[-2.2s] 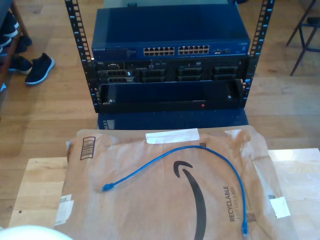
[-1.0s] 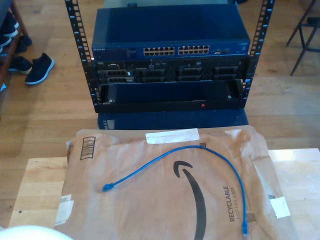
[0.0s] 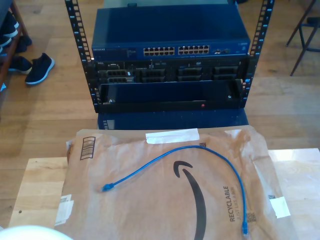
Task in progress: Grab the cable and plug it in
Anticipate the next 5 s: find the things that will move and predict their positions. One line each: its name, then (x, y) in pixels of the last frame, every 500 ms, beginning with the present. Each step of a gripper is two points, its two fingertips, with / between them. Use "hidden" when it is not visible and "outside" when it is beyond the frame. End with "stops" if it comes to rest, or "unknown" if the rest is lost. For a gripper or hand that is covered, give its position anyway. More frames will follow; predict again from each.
blue ethernet cable: (197, 146) (197, 146) (197, 146) (197, 146) (197, 146) (197, 146) (198, 148) (220, 161) (261, 182) (240, 175) (223, 170)
robot's left gripper: outside outside outside (20, 215)/(25, 185) (45, 217)/(47, 189) (50, 225)/(52, 197) (50, 225)/(52, 197) (51, 221)/(52, 193) (119, 143)/(120, 119) (119, 105)/(130, 80) (121, 101)/(129, 83)
robot's right gripper: outside outside outside (297, 165)/(313, 198) (166, 157)/(181, 185) (134, 167)/(149, 191) (128, 167)/(140, 188) (134, 168)/(135, 170) (196, 155)/(197, 158) (180, 118)/(180, 120) (172, 119)/(172, 122)

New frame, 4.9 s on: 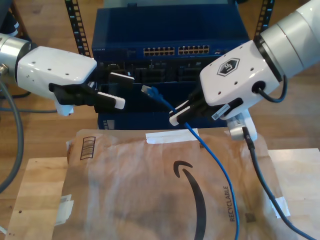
blue ethernet cable: (223, 170) (221, 171) (219, 172) (217, 172) (215, 173) (214, 174) (210, 175) (204, 170) (200, 156) (198, 146) (198, 148)
robot's left gripper: (120, 101)/(129, 83) (127, 99)/(136, 82) (132, 97)/(137, 89) (131, 102)/(134, 94) (136, 102)/(138, 96) (136, 102)/(138, 97) (137, 102)/(138, 100) (136, 105)/(137, 103) (113, 83)/(116, 83) (100, 79)/(103, 79) (100, 83)/(104, 84)
robot's right gripper: (176, 117)/(176, 120) (169, 119)/(169, 121) (168, 120)/(168, 122) (166, 122)/(166, 124) (163, 123)/(163, 126) (164, 124)/(164, 126) (163, 124)/(164, 126) (168, 90)/(170, 120) (163, 41)/(161, 89) (134, 57)/(136, 107) (122, 63)/(124, 106)

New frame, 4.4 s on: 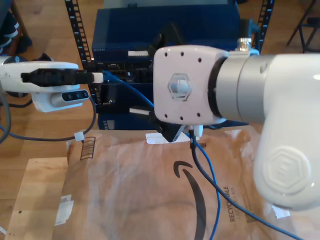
blue ethernet cable: (198, 145) (198, 148) (199, 151) (199, 152) (199, 152) (201, 152) (202, 152) (248, 154) (298, 164) (316, 180) (318, 175)
robot's left gripper: (101, 78)/(104, 78) (101, 82)/(104, 82) (100, 84)/(104, 85) (99, 87)/(103, 87) (97, 86)/(101, 86) (98, 86)/(102, 87) (98, 86)/(102, 87) (78, 83)/(105, 85) (24, 213)/(43, 195) outside outside
robot's right gripper: (136, 57)/(137, 107) (122, 66)/(125, 111) (104, 74)/(109, 114) (108, 71)/(111, 104) (109, 77)/(111, 100) (109, 78)/(111, 97) (109, 80)/(110, 94) (115, 77)/(115, 83) (234, 64)/(233, 69) (278, 99)/(277, 102) (276, 105)/(276, 108)

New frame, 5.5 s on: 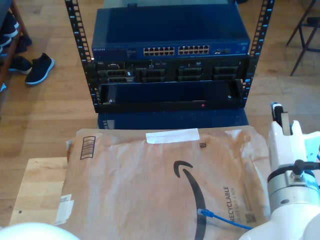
blue ethernet cable: (318, 175) (315, 185) (290, 189) (273, 189) (269, 184) (262, 180) (253, 169) (251, 157) (248, 149) (247, 142) (247, 139)
robot's right gripper: (279, 110)/(279, 114) (257, 114)/(257, 117) (230, 115)/(230, 119) (206, 111)/(206, 114) (200, 102)/(201, 106) (199, 101)/(200, 105) (196, 86)/(196, 90) (202, 68)/(201, 71) (199, 64)/(199, 67) (207, 61)/(207, 64) (208, 55)/(208, 58)

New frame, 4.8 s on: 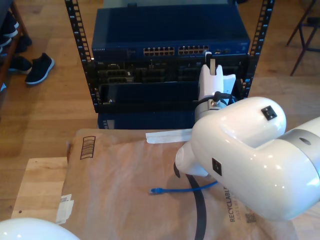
robot's right gripper: (209, 57)/(208, 59) (211, 55)/(210, 58) (210, 54)/(210, 56) (209, 52)/(209, 55) (209, 52)/(209, 55) (209, 52)/(209, 55) (210, 52)/(209, 55) (208, 50)/(208, 53) (207, 52)/(207, 54) (206, 49)/(206, 52) (207, 47)/(206, 54)

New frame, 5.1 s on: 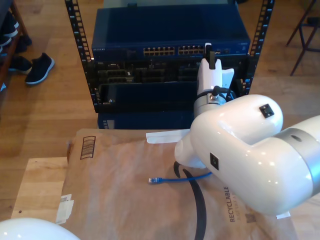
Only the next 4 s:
robot's right gripper: (208, 48)/(207, 56) (218, 72)/(217, 84) (233, 73)/(240, 100) (287, 86)/(306, 113) outside outside outside outside outside

